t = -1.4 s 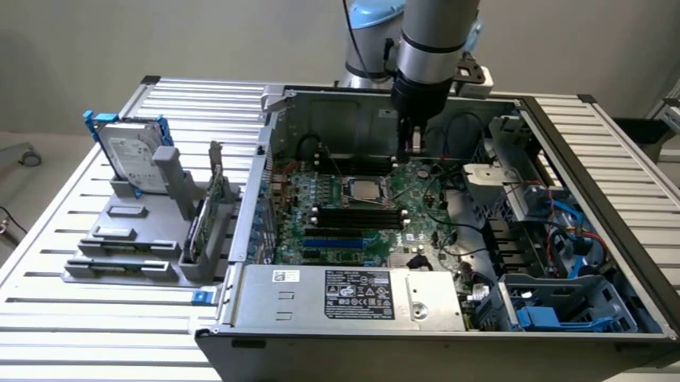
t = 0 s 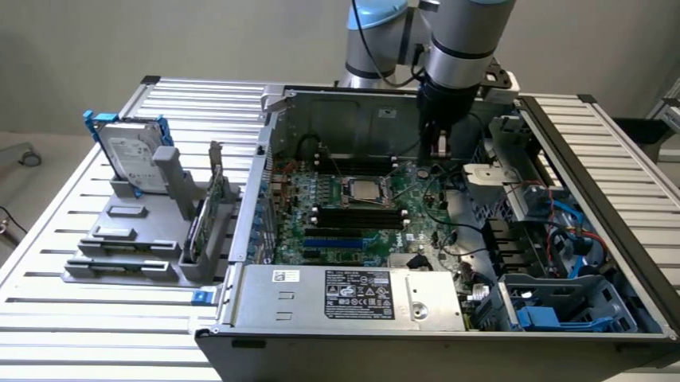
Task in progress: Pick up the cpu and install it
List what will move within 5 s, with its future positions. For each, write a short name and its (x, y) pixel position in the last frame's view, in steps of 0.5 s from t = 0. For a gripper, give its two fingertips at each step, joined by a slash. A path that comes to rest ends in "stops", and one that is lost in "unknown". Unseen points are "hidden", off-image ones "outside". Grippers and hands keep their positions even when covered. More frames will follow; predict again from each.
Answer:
metal CPU socket load plate: (398, 188) (396, 187) (394, 186) (392, 185) (390, 184) (387, 183) (382, 182) (378, 182) (375, 183) (372, 184) (370, 185)
gripper: (424, 165)/(424, 164) (424, 169)/(424, 169) (424, 173)/(424, 172) (420, 173)/(420, 173) (414, 173)/(413, 172) (405, 172)/(405, 172) (394, 171)/(394, 171) (382, 171)/(382, 171) (370, 170)/(370, 170) (359, 170)/(359, 170) (353, 174)/(353, 174)

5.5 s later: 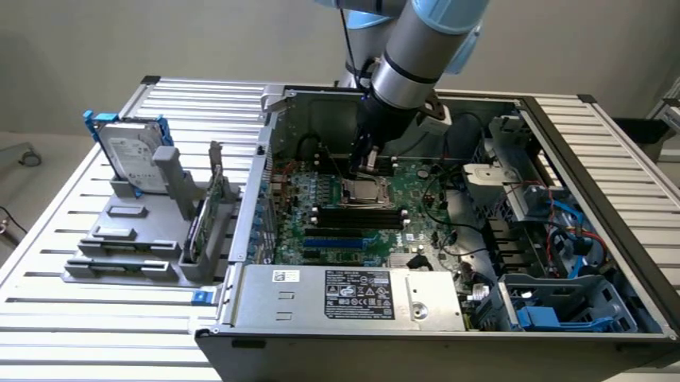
gripper: (350, 178)/(350, 178) (348, 181)/(348, 180) (347, 183)/(347, 183) (346, 185)/(346, 184) (345, 185)/(345, 185) (345, 187)/(345, 186) (344, 188)/(344, 188) (344, 188)/(344, 188) (344, 186)/(344, 185) (339, 184)/(339, 184) (333, 182)/(333, 182)

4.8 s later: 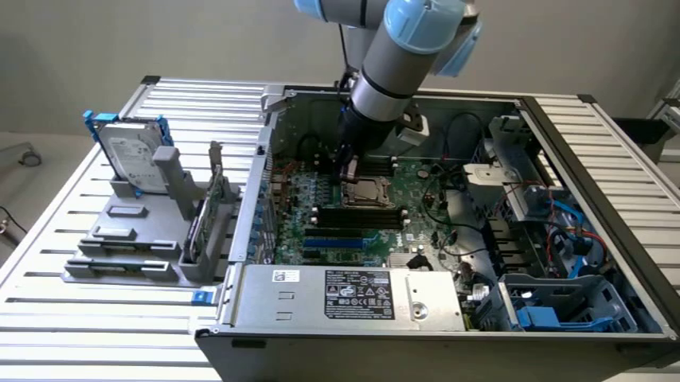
gripper: (335, 183)/(335, 183) (332, 181)/(332, 180) (332, 180)/(332, 180) (332, 180)/(332, 179) (332, 179)/(332, 179) (332, 179)/(332, 179) (328, 177)/(328, 177) (320, 171)/(320, 171) (316, 167)/(316, 167) stops

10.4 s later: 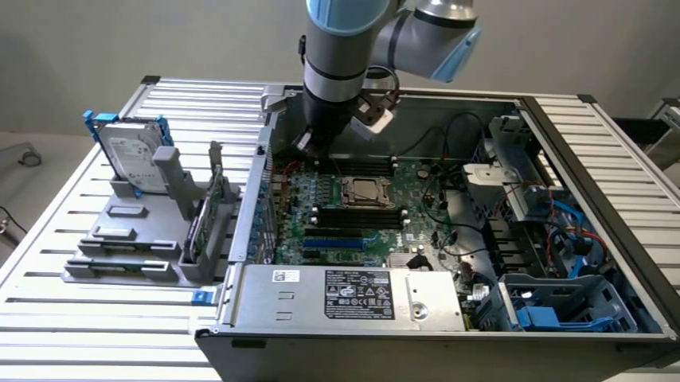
thin metal socket lever: (336, 161) (337, 161) (338, 161) (339, 160) (341, 160) (344, 160) (353, 164) stops
gripper: (322, 155)/(322, 154) (320, 154)/(320, 154) (322, 153)/(322, 153) (327, 152)/(327, 152) (333, 151)/(333, 151) (338, 153)/(338, 152) (342, 153)/(342, 153) (345, 154)/(345, 154) (345, 157)/(345, 157) (345, 161)/(345, 161) (346, 164)/(346, 164)

